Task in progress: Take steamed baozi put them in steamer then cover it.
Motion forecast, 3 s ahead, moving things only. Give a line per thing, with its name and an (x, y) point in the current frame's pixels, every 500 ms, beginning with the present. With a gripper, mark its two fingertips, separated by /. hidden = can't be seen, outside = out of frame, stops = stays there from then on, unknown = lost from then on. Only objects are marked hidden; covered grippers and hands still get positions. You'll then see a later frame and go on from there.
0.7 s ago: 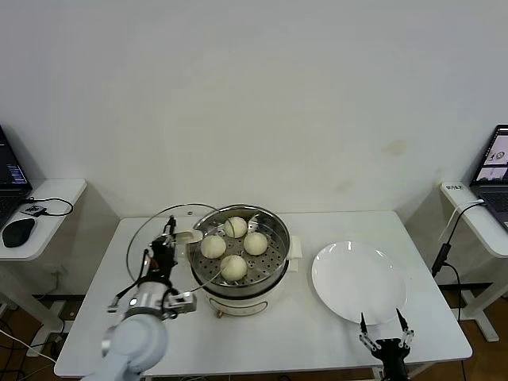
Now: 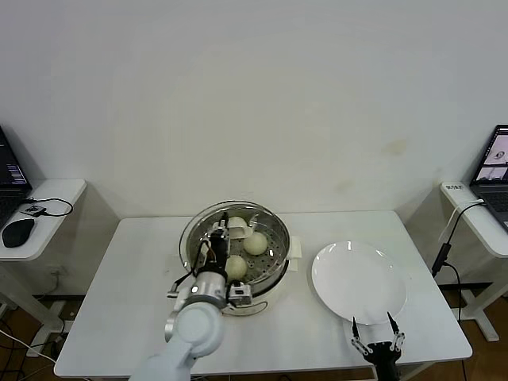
robot's left gripper: (225, 212)/(226, 214) (238, 213)/(238, 215) (237, 215)/(237, 217) (237, 213)/(238, 220) (227, 211)/(233, 231) (190, 228)/(213, 250) (133, 269)/(170, 275)
robot's right gripper: (389, 314)/(356, 317) (385, 315)/(353, 320) (384, 317)/(351, 322) (381, 318)/(349, 323) stops

